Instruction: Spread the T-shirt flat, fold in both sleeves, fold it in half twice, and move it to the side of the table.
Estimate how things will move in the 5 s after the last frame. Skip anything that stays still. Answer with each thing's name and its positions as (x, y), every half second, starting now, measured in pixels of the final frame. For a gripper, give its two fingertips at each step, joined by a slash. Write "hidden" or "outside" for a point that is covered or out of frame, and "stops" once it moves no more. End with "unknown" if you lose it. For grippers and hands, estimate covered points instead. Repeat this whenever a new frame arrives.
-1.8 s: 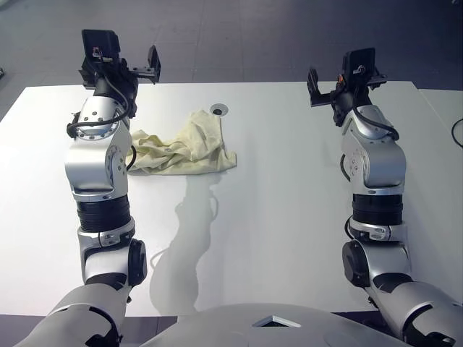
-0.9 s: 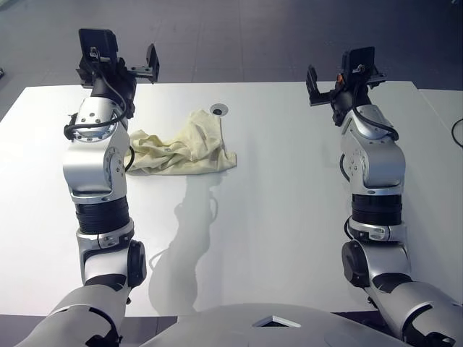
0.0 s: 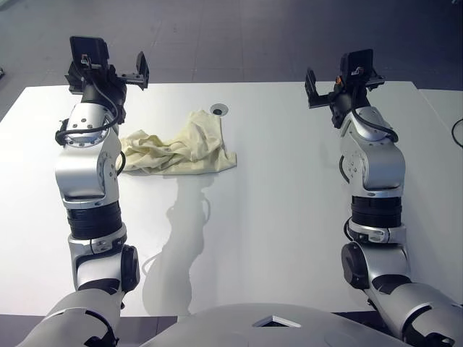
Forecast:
pale yellow T-shirt: (184, 150) (208, 171) (232, 193) (251, 210) stops
left gripper: (77, 56)/(142, 51) (120, 96)/(177, 99) (162, 135)/(213, 146) (195, 143)/(245, 160) (143, 98)/(203, 106) (103, 62)/(170, 64) (111, 64)/(177, 66) (115, 65)/(180, 68) (116, 64)/(181, 66) (116, 64)/(182, 66) (144, 96)/(189, 113)
right gripper: (309, 68)/(370, 66) (310, 71)/(371, 68) (311, 74)/(372, 71) (309, 85)/(370, 80) (281, 170)/(314, 144) (261, 238)/(270, 195) (264, 236)/(271, 195) (259, 236)/(265, 195) (258, 234)/(262, 199) (258, 224)/(260, 205) (263, 208)/(264, 193)

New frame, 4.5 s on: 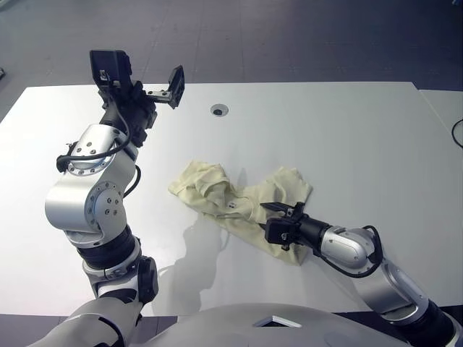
pale yellow T-shirt: (251, 210) (251, 209) (251, 208) (251, 207) (251, 207) (252, 207) (244, 149) (236, 92) (231, 55) (232, 55) (237, 88)
left gripper: (116, 64)/(182, 66) (144, 96)/(189, 113) (172, 129)/(196, 160) (195, 157)/(202, 196) (201, 167)/(204, 191) (207, 176)/(207, 186) (204, 109)/(204, 117) (200, 42)/(202, 48) (198, 1)/(200, 5) (198, 5)/(200, 11) (195, 56)/(195, 61)
right gripper: (258, 224)/(260, 205) (263, 208)/(264, 193) (269, 193)/(268, 181) (273, 180)/(271, 172) (272, 180)/(271, 172) (272, 179)/(271, 171) (270, 111)/(269, 105) (268, 43)/(268, 40) (271, 1)/(272, 0) (278, 3)/(279, 0) (281, 59)/(284, 50)

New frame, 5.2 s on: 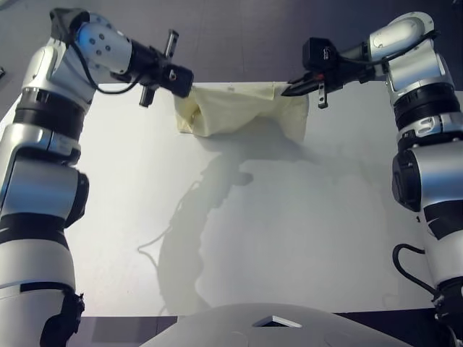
pale yellow T-shirt: (239, 108) (243, 153) (246, 197) (247, 223) (247, 223) (247, 223) (247, 224) (244, 224) (241, 225) stops
left gripper: (192, 87)/(192, 92) (194, 149)/(191, 162) (195, 211)/(190, 233) (191, 227)/(193, 253) (182, 185)/(200, 208) (187, 196)/(199, 209) (184, 204)/(192, 210) (168, 217)/(175, 222) (154, 228)/(159, 232) (144, 230)/(149, 234) (144, 217)/(151, 220)
right gripper: (281, 95)/(287, 84) (293, 163)/(291, 147) (304, 231)/(296, 210) (300, 232)/(298, 205) (279, 152)/(298, 118) (279, 151)/(299, 117) (279, 152)/(299, 118) (284, 156)/(306, 123) (289, 159)/(313, 128) (294, 162)/(320, 133) (299, 164)/(325, 136)

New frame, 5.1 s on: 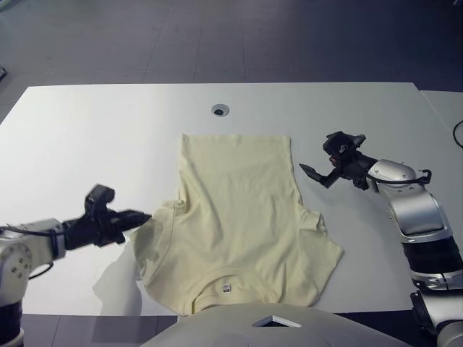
pale yellow T-shirt: (239, 225) (240, 223) (241, 219) (242, 210) (238, 208) (238, 208) (238, 208) (237, 208) (229, 207) (221, 207) (224, 207)
left gripper: (145, 213)/(152, 216) (161, 166)/(175, 176) (177, 129)/(195, 144) (177, 117)/(197, 129) (132, 85)/(174, 91) (111, 194)/(144, 194) (135, 226)/(155, 229) (138, 221)/(151, 221) (130, 214)/(137, 213) (129, 207)/(136, 207) (156, 208)/(164, 209)
right gripper: (300, 164)/(326, 137) (287, 154)/(307, 132) (277, 145)/(291, 127) (280, 128)/(299, 109) (297, 93)/(338, 76) (330, 158)/(365, 164) (343, 140)/(381, 153) (336, 134)/(374, 146) (335, 136)/(372, 148) (332, 142)/(369, 154) (324, 146)/(361, 160)

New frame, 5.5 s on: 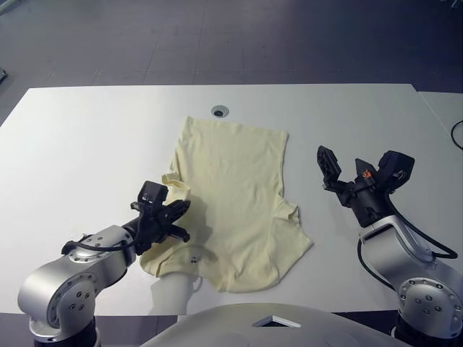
pale yellow T-shirt: (227, 206) (227, 206) (227, 206) (227, 206) (229, 206) (237, 205) (245, 205) stops
left gripper: (183, 201)/(190, 202) (157, 163)/(175, 161) (111, 162)/(154, 157) (110, 164)/(153, 158) (111, 166)/(153, 160) (114, 167)/(156, 162) (117, 168)/(159, 164) (133, 171)/(174, 169) (174, 213)/(193, 250) (210, 240)/(211, 287) (227, 252)/(226, 293)
right gripper: (320, 146)/(356, 158) (317, 186)/(351, 199) (289, 238)/(312, 244) (294, 237)/(308, 240) (295, 233)/(302, 234) (281, 217)/(288, 218) (267, 202)/(275, 202) (251, 180)/(260, 180) (320, 248)/(334, 215) (305, 274)/(298, 229) (298, 279)/(290, 242)

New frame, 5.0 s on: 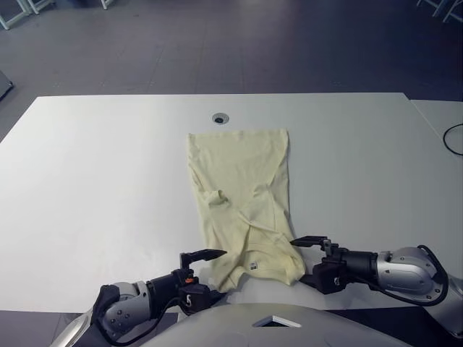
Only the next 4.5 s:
pale yellow T-shirt: (243, 205) (243, 204) (242, 216) (243, 204) (244, 193) (245, 183) (246, 176) (247, 171) stops
left gripper: (227, 252)/(226, 293) (230, 262)/(225, 283) (203, 282)/(205, 284) (203, 235)/(206, 238) (203, 187)/(207, 191) (205, 155)/(209, 160) (208, 146)/(213, 150) (206, 130)/(215, 137) (193, 130)/(214, 148) (195, 173)/(216, 202)
right gripper: (298, 279)/(290, 242) (298, 273)/(287, 256) (297, 278)/(292, 266) (286, 232)/(286, 220) (276, 186)/(279, 174) (272, 156)/(278, 145) (276, 149)/(283, 142) (275, 125)/(284, 118) (275, 127)/(289, 111) (275, 142)/(284, 121)

